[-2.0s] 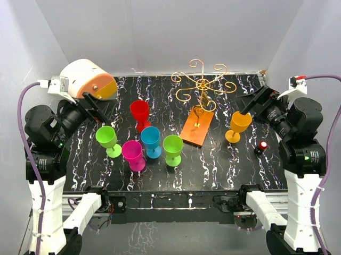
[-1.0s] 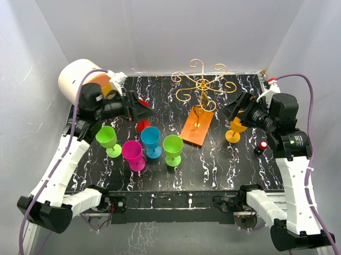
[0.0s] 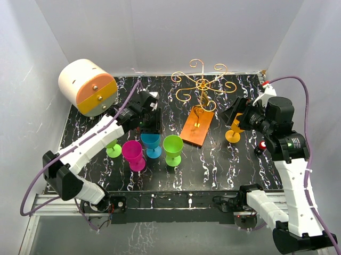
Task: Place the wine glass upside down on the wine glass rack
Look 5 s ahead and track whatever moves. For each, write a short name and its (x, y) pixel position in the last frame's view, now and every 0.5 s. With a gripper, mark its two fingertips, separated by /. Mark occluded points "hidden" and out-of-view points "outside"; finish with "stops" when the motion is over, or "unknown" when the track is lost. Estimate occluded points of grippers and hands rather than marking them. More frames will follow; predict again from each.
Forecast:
blue plastic wine glass: (151, 141) (151, 141) (149, 137) (147, 133) (138, 115) (126, 90) (127, 68) (133, 60) (134, 58) (136, 59) (137, 61)
robot's left gripper: (154, 133)/(161, 133) (156, 134)/(161, 134) (158, 135)/(158, 135) (156, 130)/(156, 130) (140, 113)/(141, 113) (124, 95)/(124, 95) (127, 77)/(127, 77) (134, 71)/(134, 71) (134, 71)/(135, 71) (136, 71)/(137, 71) (138, 71)/(139, 72)
robot's right gripper: (220, 114)/(236, 117) (218, 114)/(234, 118) (220, 112)/(236, 115) (218, 104)/(231, 106) (214, 92)/(222, 92) (212, 78)/(217, 79) (170, 71)/(175, 75) (154, 61)/(156, 72) (151, 45)/(150, 57) (149, 45)/(148, 55) (147, 48)/(147, 50)

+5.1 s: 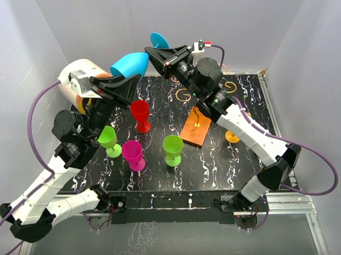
blue plastic wine glass: (137, 61) (149, 74) (176, 85) (184, 95) (166, 99) (147, 108) (149, 108) (152, 108) (152, 107) (152, 105) (152, 103)
robot's left gripper: (135, 71)/(139, 73) (135, 86)/(152, 95) (143, 111)/(154, 127) (155, 107)/(162, 117) (146, 92)/(153, 94) (132, 91)/(135, 81) (137, 91)/(139, 85) (144, 90)/(144, 89) (146, 91)/(146, 91) (136, 89)/(136, 89) (152, 90)/(152, 90)
robot's right gripper: (146, 49)/(146, 51) (160, 54)/(160, 54) (186, 66)/(187, 65) (189, 83)/(191, 81) (159, 85)/(160, 84) (141, 97)/(142, 95) (145, 96)/(146, 94) (146, 99)/(147, 97) (144, 105)/(150, 93) (170, 116)/(183, 98) (177, 118)/(187, 102)

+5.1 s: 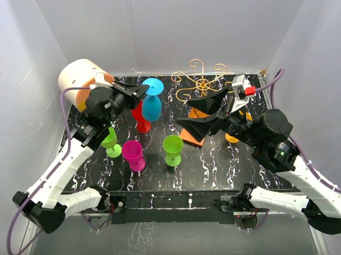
blue plastic wine glass: (152, 103) (159, 100) (166, 97) (172, 94) (176, 88) (177, 83) (172, 84) (171, 89) (171, 91) (172, 94) (175, 94)
robot's left gripper: (148, 86)/(148, 86) (156, 85)/(156, 85) (162, 81)/(162, 81) (171, 78)/(172, 78) (180, 75)/(180, 75) (178, 67)/(178, 67) (174, 69)/(174, 69) (171, 71)/(171, 71) (171, 77)/(171, 77) (171, 79)/(172, 78) (164, 92)/(171, 82)
robot's right gripper: (177, 118)/(187, 101) (172, 119)/(180, 102) (180, 117)/(189, 100) (182, 114)/(192, 99) (191, 113)/(201, 98) (191, 113)/(201, 99) (191, 114)/(201, 99) (191, 114)/(202, 100) (191, 112)/(202, 99) stops

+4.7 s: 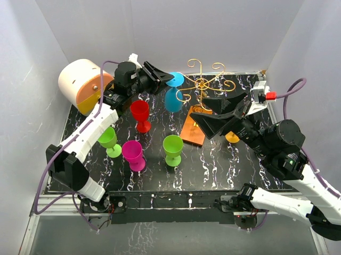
green plastic wine glass: (173, 149) (173, 149) (173, 149) (173, 149) (174, 148) (176, 143) (179, 136) (177, 132) (178, 134) stops
robot's left gripper: (170, 83)/(173, 77) (153, 102)/(163, 94) (159, 135)/(171, 134) (159, 143)/(169, 142) (164, 146)/(166, 146) (164, 143)/(164, 143) (167, 136)/(167, 136) (162, 130)/(162, 130) (165, 133)/(165, 133) stops
robot's right gripper: (190, 112)/(201, 99) (188, 109)/(202, 101) (201, 122)/(217, 120) (199, 139)/(214, 139) (202, 134)/(217, 137) (203, 134)/(217, 139) (197, 132)/(203, 144) (193, 125)/(194, 139) (189, 126)/(189, 138) (191, 125)/(191, 132) (189, 128)/(189, 130)

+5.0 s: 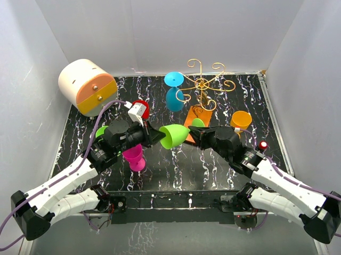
green plastic wine glass: (179, 134) (180, 134) (189, 135) (207, 136) (214, 137) (201, 137) (190, 140) (188, 141) (187, 139) (182, 128) (172, 127)
robot's left gripper: (165, 134)/(165, 134) (161, 133)/(166, 134) (156, 133)/(161, 134) (159, 125)/(164, 127) (166, 124)/(170, 125) (167, 125)/(174, 125) (174, 124)/(179, 122) (181, 124)/(183, 120) (181, 125)/(182, 125) (179, 120)/(180, 120) (170, 119)/(170, 119)
robot's right gripper: (189, 128)/(189, 129) (191, 126)/(191, 127) (200, 126)/(200, 128) (221, 124)/(221, 124) (225, 122)/(226, 122) (201, 124)/(203, 123) (187, 129)/(188, 127) (185, 130)/(186, 129) (182, 130)/(183, 128) (181, 135)/(191, 122) (194, 133)/(205, 120)

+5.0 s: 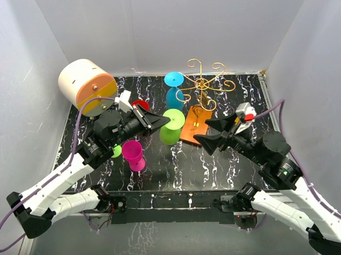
green plastic wine glass: (172, 128) (183, 118) (188, 114) (191, 112) (189, 109) (187, 105) (185, 105) (182, 104) (179, 106) (182, 108) (183, 111)
robot's left gripper: (169, 119)/(170, 119) (182, 106)/(182, 106) (188, 102)/(188, 102) (192, 100)/(192, 100) (189, 94)/(189, 94) (187, 90)/(187, 90) (185, 91)/(185, 90) (181, 88)/(181, 88) (178, 91)/(178, 91) (183, 93)/(183, 93) (184, 99)/(186, 96)
robot's right gripper: (193, 134)/(204, 121) (207, 112)/(221, 105) (208, 106)/(222, 100) (208, 106)/(223, 101) (211, 108)/(226, 102) (212, 108)/(226, 102) (208, 110)/(222, 104) stops

